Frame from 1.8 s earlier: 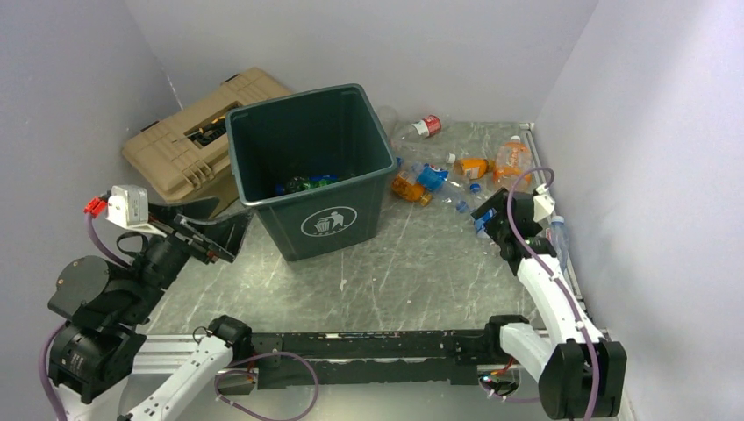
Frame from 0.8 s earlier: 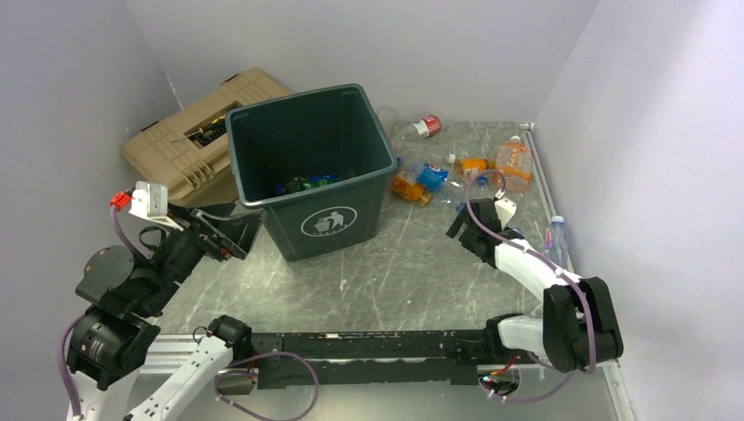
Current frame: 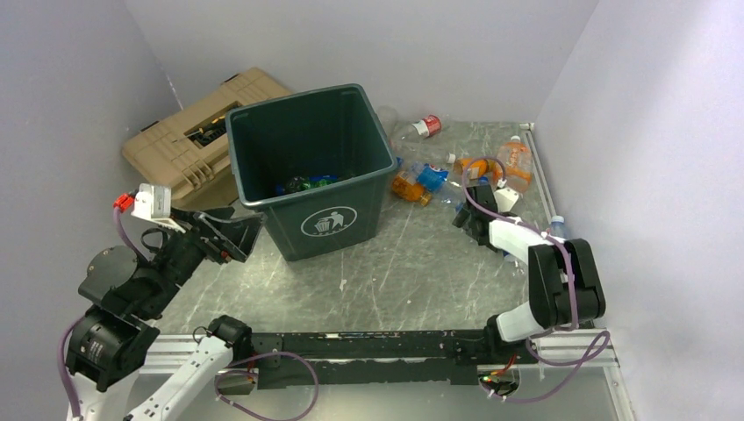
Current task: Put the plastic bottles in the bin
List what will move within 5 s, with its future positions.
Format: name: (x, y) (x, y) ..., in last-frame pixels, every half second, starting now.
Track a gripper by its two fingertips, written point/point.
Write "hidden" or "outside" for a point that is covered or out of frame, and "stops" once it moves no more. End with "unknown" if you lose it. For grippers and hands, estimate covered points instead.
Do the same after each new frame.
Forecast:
clear Pepsi bottle with blue cap: (482, 212) (481, 211) (469, 188) (465, 170) (439, 180) (394, 182) (362, 183) (343, 192) (334, 197) (297, 134) (305, 121)
robot's left gripper: (233, 207)/(264, 212) (231, 209)/(261, 215) (234, 205)/(264, 211) (250, 181)/(281, 185) (286, 146)/(308, 169) (339, 115)/(345, 138) (327, 132)/(332, 166) (330, 144)/(332, 160) (327, 144)/(331, 155) (258, 66)/(274, 76) (295, 67)/(311, 72)
robot's right gripper: (466, 224)/(492, 241) (466, 226)/(486, 237) (457, 217)/(479, 228) (455, 209)/(476, 213) (430, 225)/(435, 204) (396, 227)/(399, 206) (363, 228)/(370, 207) (347, 238)/(356, 215) (344, 242)/(361, 211) (421, 217)/(443, 197) (429, 229)/(462, 229)

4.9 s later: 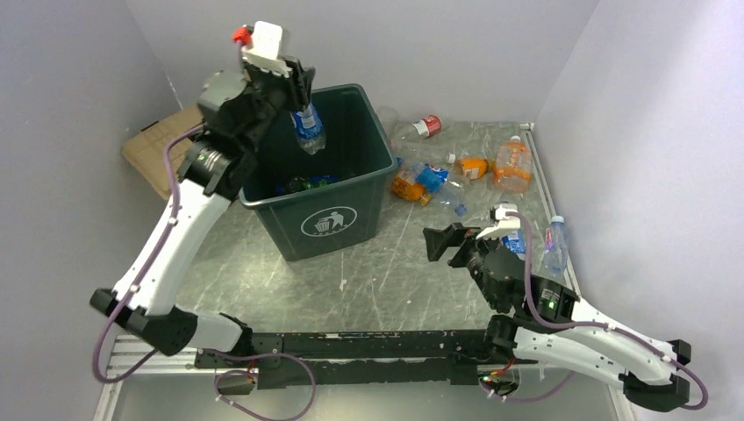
clear Pepsi bottle with blue cap: (305, 119) (309, 140) (313, 161) (316, 174) stops
robot's left gripper: (293, 63)/(310, 68) (286, 86)/(308, 88) (229, 100)/(269, 100) (219, 162)/(247, 164) (184, 202)/(212, 212) (185, 207)/(218, 217) (189, 208)/(221, 218) (196, 209)/(226, 218) (202, 211)/(229, 219) (205, 212)/(231, 219) (211, 212)/(235, 219)
robot's right gripper: (427, 228)/(460, 228) (440, 235)/(472, 240) (448, 221)/(482, 228) (471, 188)/(495, 210) (454, 192)/(480, 207) (437, 181)/(462, 187) (433, 186)/(456, 190) (428, 196)/(446, 199) (425, 206)/(443, 210) (428, 212)/(440, 214) (430, 214)/(442, 216)

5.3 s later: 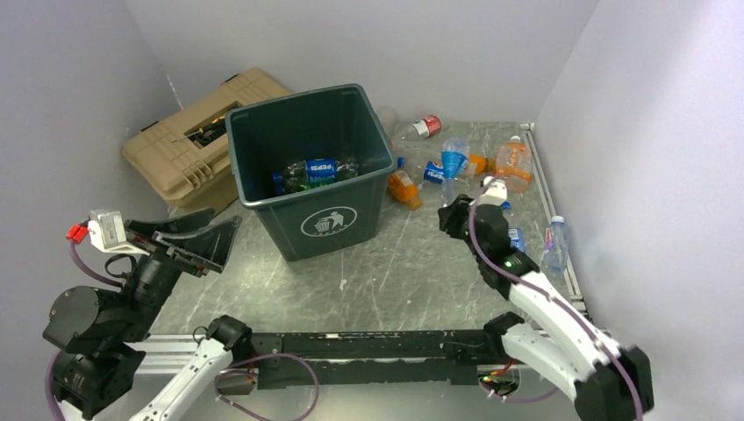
crumpled bottle with light blue label: (455, 167) (457, 157) (435, 167) (397, 162) (372, 166) (364, 173) (346, 166) (323, 129) (310, 79) (302, 68) (286, 63)
robot's left gripper: (213, 207)/(238, 213) (250, 168)/(276, 179) (327, 139)/(338, 162) (359, 138)/(361, 168) (373, 148)/(370, 180) (370, 173)/(369, 177) (354, 172)/(354, 177) (316, 133)/(319, 137) (304, 75)/(310, 77) (300, 71)/(306, 72) (280, 64)/(286, 65)
robot's right gripper: (441, 210)/(453, 213) (440, 203)/(449, 199) (423, 217)/(427, 206) (393, 212)/(392, 202) (371, 223)/(369, 213) (366, 225)/(364, 215) (385, 240)/(382, 208) (414, 230)/(430, 201) (407, 227)/(435, 213) (417, 236)/(449, 235) (426, 234)/(458, 240)

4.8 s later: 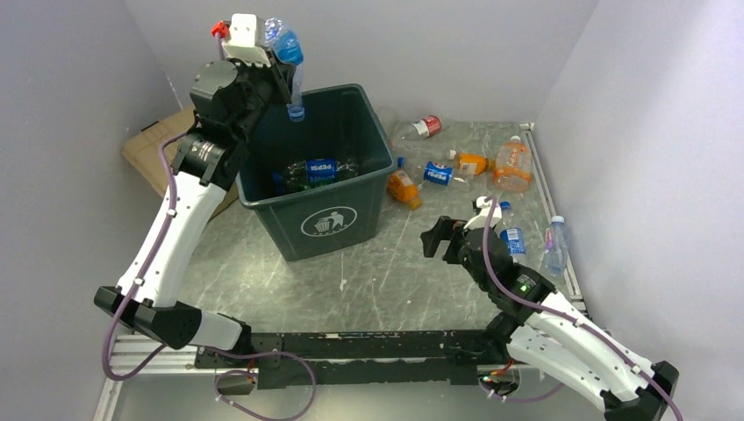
crumpled bottle with light blue label: (286, 63) (287, 64) (293, 69) (300, 73) (294, 77) (315, 101) (336, 161) stops
robot's left gripper: (285, 64)/(291, 65) (286, 66)/(292, 66) (300, 71)/(305, 71) (301, 73)/(305, 73) (285, 78)/(290, 78) (310, 91)/(315, 92) (291, 104)/(323, 106) (232, 138)/(266, 127) (200, 177)/(236, 161) (192, 201)/(230, 183) (193, 210)/(230, 195)
robot's right gripper: (424, 233)/(456, 236) (427, 240)/(458, 249) (429, 244)/(458, 250) (423, 245)/(452, 251) (420, 253)/(448, 255) (408, 253)/(437, 249) (409, 235)/(440, 237) (423, 216)/(455, 226) (444, 206)/(474, 220) (449, 198)/(481, 209) (431, 192)/(456, 202)

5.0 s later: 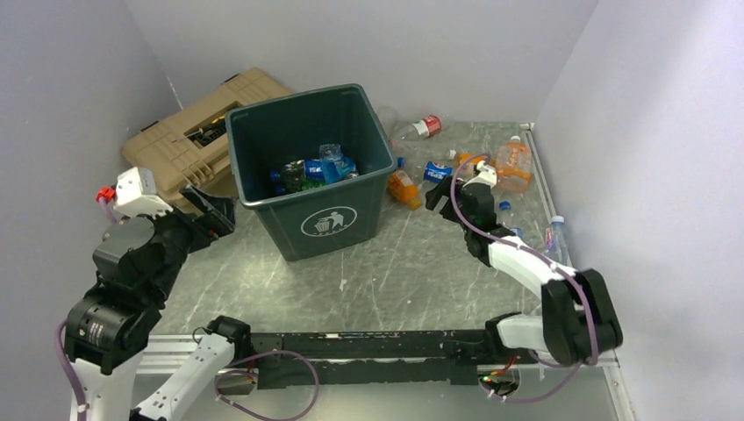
orange bottle with orange cap: (403, 190) (403, 190) (402, 188) (403, 187) (412, 183) (435, 183) (425, 234) (405, 270) (397, 264) stops
robot's left gripper: (196, 213)/(232, 198) (207, 219)/(242, 206) (209, 220)/(243, 207) (210, 221)/(244, 209) (209, 217)/(243, 205) (221, 170)/(254, 159) (321, 135)/(338, 148) (360, 214)/(358, 243) (384, 243)/(388, 275) (380, 259)/(384, 287) (379, 265)/(382, 287)
robot's right gripper: (428, 193)/(453, 203) (413, 202)/(438, 208) (404, 198)/(425, 202) (408, 201)/(419, 203) (413, 206)/(426, 207) (446, 202)/(460, 203) (439, 253)/(447, 240) (428, 278)/(429, 260) (419, 272)/(421, 256) stops

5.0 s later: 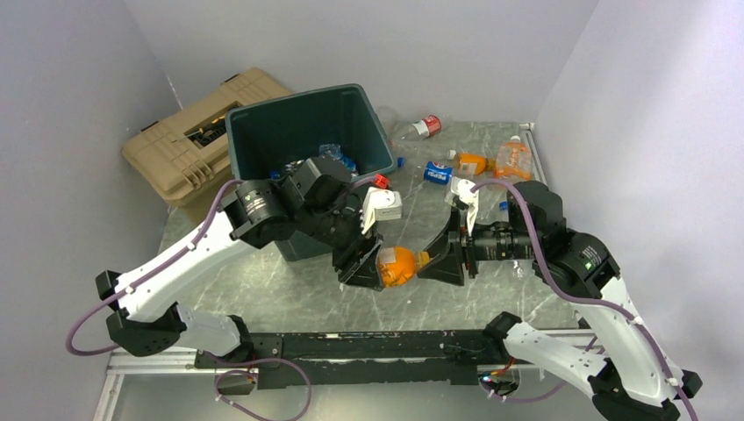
orange bottle with orange cap: (394, 266) (380, 257) (381, 236) (385, 228) (389, 219) (391, 218) (406, 170) (340, 108) (330, 152) (324, 179) (321, 180)
robot's left gripper: (379, 265)/(382, 288) (372, 255)/(371, 283) (378, 236)/(379, 264) (382, 227)/(384, 254) (388, 223)/(390, 248) (390, 222)/(393, 246) (307, 198)/(323, 231) (236, 205)/(253, 228) (243, 215)/(262, 236) (252, 199)/(279, 220) (259, 198)/(288, 220)
robot's right gripper: (418, 271)/(422, 254) (436, 285)/(440, 240) (428, 232)/(432, 198) (421, 211)/(416, 179) (411, 217)/(402, 184) (399, 206)/(395, 191) (414, 154)/(418, 136) (336, 82)/(350, 74) (304, 113)/(328, 102) (383, 109)/(416, 96) (501, 192)/(524, 211)

